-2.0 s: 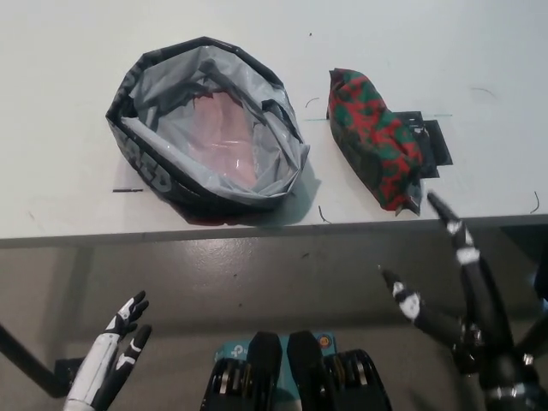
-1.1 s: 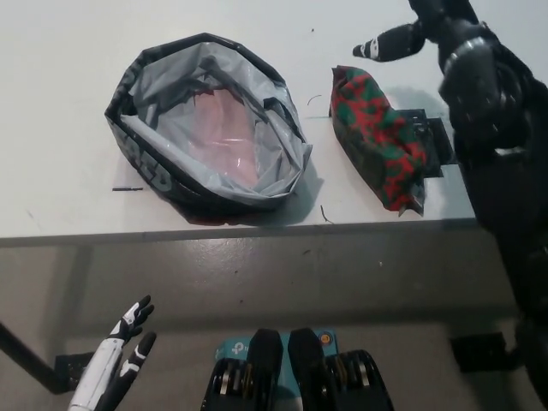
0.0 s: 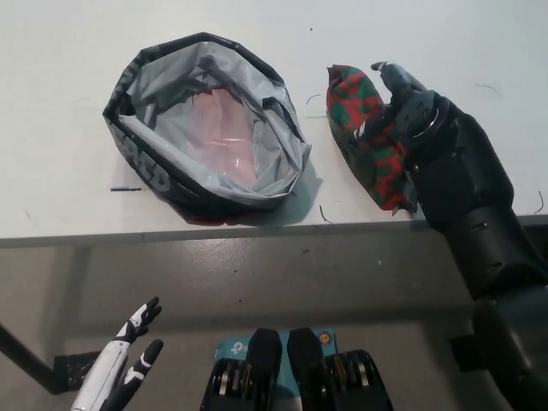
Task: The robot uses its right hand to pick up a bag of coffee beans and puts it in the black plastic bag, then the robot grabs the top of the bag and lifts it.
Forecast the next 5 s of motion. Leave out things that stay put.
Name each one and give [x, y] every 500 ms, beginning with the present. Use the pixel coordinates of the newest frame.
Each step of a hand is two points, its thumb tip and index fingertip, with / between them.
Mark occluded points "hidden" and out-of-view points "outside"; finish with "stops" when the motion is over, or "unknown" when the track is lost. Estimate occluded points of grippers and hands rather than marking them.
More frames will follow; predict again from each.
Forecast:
red and green patterned coffee bean bag: [372, 139] [361, 140] [368, 139] [360, 138] [355, 139] [358, 136] [376, 129] [396, 111] [400, 97] [384, 60] [364, 9]
right robot hand: [354, 137]/[372, 67] [347, 142]/[377, 84] [352, 117]/[381, 53] [342, 138]/[378, 94] [333, 141]/[373, 106] [342, 139]/[373, 115] [376, 116]/[398, 116] [414, 103]/[417, 119] [428, 103]/[418, 121] [417, 74]/[407, 89] [401, 21]/[386, 34]

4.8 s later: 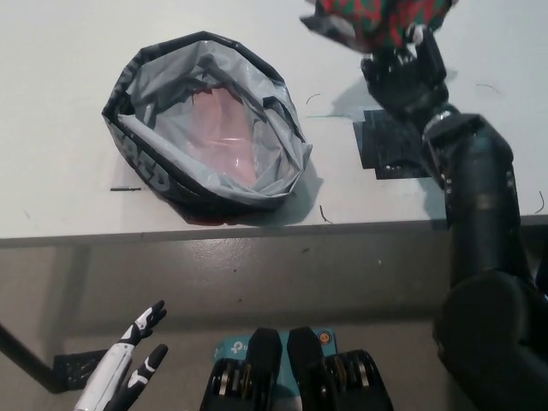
red and green patterned coffee bean bag: [380, 11] [340, 5] [291, 5] [219, 37] [218, 73] [217, 83] [205, 106] [198, 121] stops
black plastic bag: [207, 129] [207, 129] [207, 129] [207, 129] [209, 129] [216, 130] stops
left robot hand: [164, 346]/[163, 301] [168, 350]/[166, 304] [172, 352]/[169, 306] [176, 347]/[173, 301] [178, 343]/[175, 295] [181, 340]/[179, 292] [185, 337]/[183, 288] [187, 334]/[185, 286] stops
right robot hand: [417, 27]/[402, 41] [377, 12]/[361, 24] [328, 1]/[313, 14] [257, 21]/[253, 43] [251, 65]/[255, 71] [246, 69]/[256, 59] [225, 64]/[238, 25] [221, 70]/[232, 4] [236, 85]/[246, 3] [258, 110]/[272, 26] [257, 143]/[269, 74]

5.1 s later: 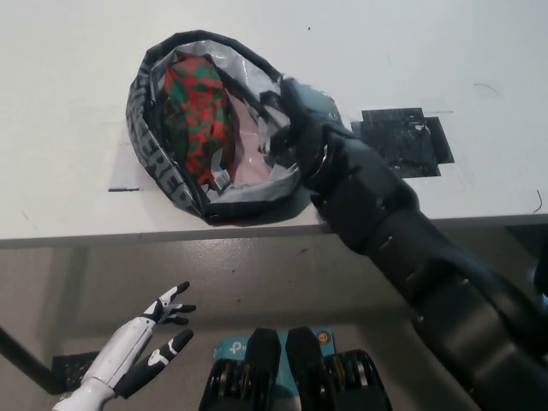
red and green patterned coffee bean bag: [198, 121] [203, 122] [220, 123] [225, 122] [223, 116] [220, 72] [207, 45] [193, 44] [175, 64] [151, 102] [160, 134]
black plastic bag: [218, 128] [223, 129] [240, 124] [244, 123] [246, 115] [241, 72] [228, 47] [215, 46] [197, 61] [172, 92] [185, 125]
left robot hand: [190, 331]/[188, 283] [191, 329]/[188, 281] [194, 321]/[191, 272] [198, 323]/[194, 273] [198, 322]/[195, 273] [200, 319]/[196, 271] [202, 317]/[197, 269] [209, 320]/[205, 272] [225, 326]/[221, 278] [241, 331]/[238, 283] [248, 331]/[245, 282]
right robot hand: [264, 149]/[271, 89] [295, 119]/[291, 82] [294, 69]/[311, 39] [310, 69]/[324, 51] [299, 33]/[294, 15] outside outside outside outside [176, 5]/[170, 0] [182, 39]/[173, 15]

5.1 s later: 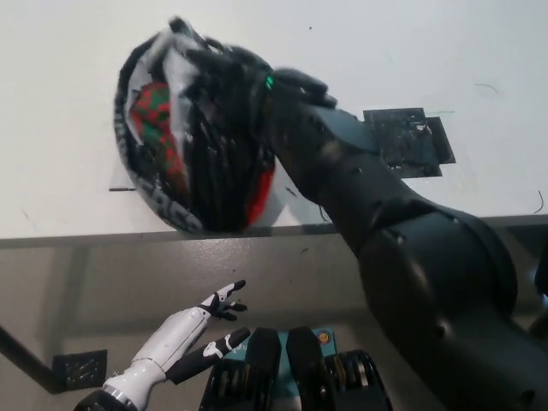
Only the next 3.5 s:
red and green patterned coffee bean bag: [168, 140] [210, 140] [214, 141] stops
black plastic bag: [195, 133] [230, 140] [232, 137] stops
left robot hand: [248, 331]/[245, 282] [249, 331]/[245, 282] [248, 330]/[243, 280] [248, 330]/[243, 281] [238, 324]/[233, 278] [222, 312]/[217, 271] [203, 306]/[199, 268] [189, 339]/[186, 305]
right robot hand: [185, 54]/[175, 22] [250, 121]/[272, 99] [250, 37]/[286, 13] outside outside [397, 198]/[435, 111] [400, 305]/[440, 216] [392, 368]/[431, 285]

